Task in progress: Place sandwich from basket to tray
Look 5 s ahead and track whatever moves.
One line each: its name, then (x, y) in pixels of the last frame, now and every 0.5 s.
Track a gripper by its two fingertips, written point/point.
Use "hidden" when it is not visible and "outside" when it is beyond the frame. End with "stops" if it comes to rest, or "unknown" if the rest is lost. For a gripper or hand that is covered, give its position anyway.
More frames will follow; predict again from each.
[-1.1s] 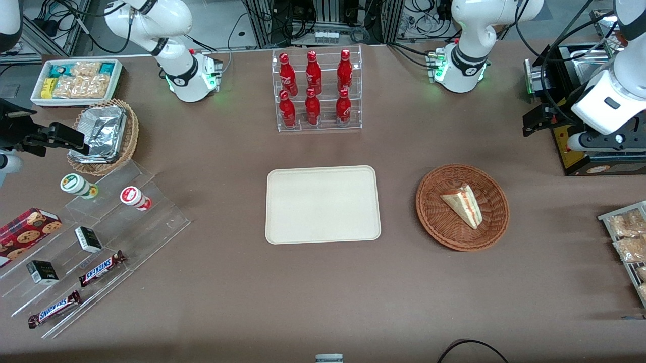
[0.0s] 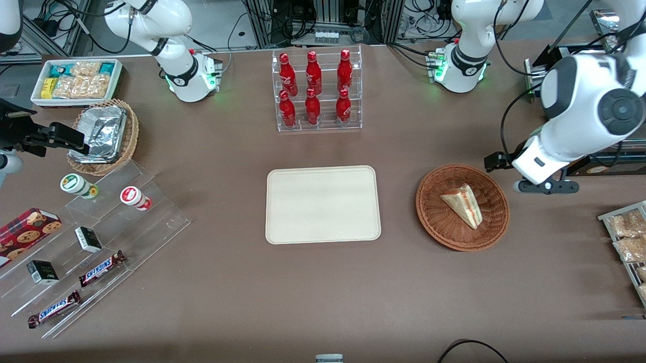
triangular sandwich: (463, 205) (463, 205) (463, 205) (463, 205) (463, 205) (465, 205) (461, 206) (415, 210) (358, 211) (330, 204) (322, 200)
gripper: (489, 169)/(522, 169) (478, 182)/(507, 177) (470, 195)/(491, 180) (463, 204)/(476, 183) (458, 206)/(471, 185) (458, 203)/(464, 192) (461, 196)/(465, 191) (411, 196)/(417, 194) (355, 198)/(361, 197) (328, 192)/(333, 190) (320, 189)/(325, 188)

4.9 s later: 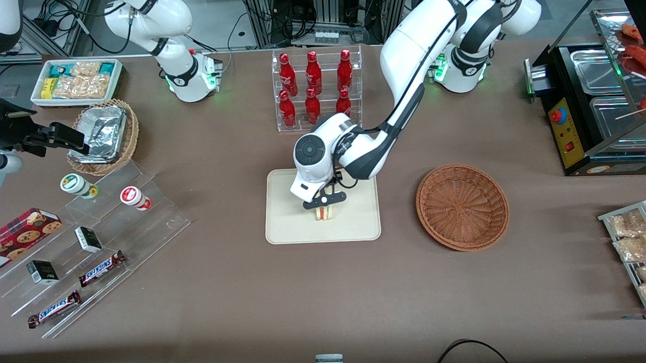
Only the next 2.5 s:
gripper: (321, 188)/(326, 187) (315, 192)/(327, 189) (305, 192)/(333, 186) (336, 196)/(367, 188) (392, 194)/(425, 189) (439, 173)/(473, 169)

